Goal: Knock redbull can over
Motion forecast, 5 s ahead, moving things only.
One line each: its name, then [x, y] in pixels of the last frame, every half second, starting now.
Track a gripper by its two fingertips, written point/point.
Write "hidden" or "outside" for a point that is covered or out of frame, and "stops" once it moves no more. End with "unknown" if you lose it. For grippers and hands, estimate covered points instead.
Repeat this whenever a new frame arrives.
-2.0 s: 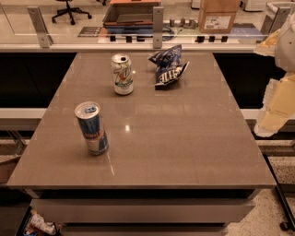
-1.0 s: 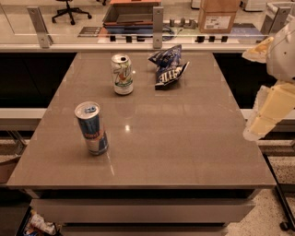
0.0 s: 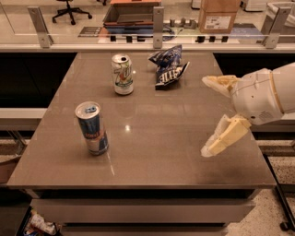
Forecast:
blue and silver Red Bull can: [92, 128] [92, 128] [92, 128] [92, 128] [92, 128] [92, 128] [92, 128] [92, 128] [92, 128] [90, 129] [83, 133]
robot gripper: [203, 80]/[204, 153] [186, 82]/[186, 155] [175, 88]/[173, 156] [168, 92]/[164, 157] [164, 90]/[160, 156] [150, 90]/[146, 155] [140, 93]/[132, 161] [128, 97]/[115, 167] [117, 98]/[102, 168] [101, 107]/[89, 155] [89, 120]/[81, 143]

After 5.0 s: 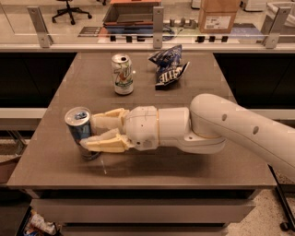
blue and silver Red Bull can: [83, 133] [81, 134] [82, 133] [87, 128] [100, 117] [108, 107] [113, 104] [112, 115] [108, 130] [104, 140] [105, 140]
robot gripper: [89, 120]/[81, 143] [86, 121]/[79, 143] [87, 121]/[81, 142] [93, 118]/[87, 138] [104, 107]/[99, 126] [111, 97]/[107, 114] [115, 94]/[111, 110] [111, 106]/[108, 121] [103, 123]/[100, 136] [98, 132]/[96, 146] [99, 132]/[97, 147]

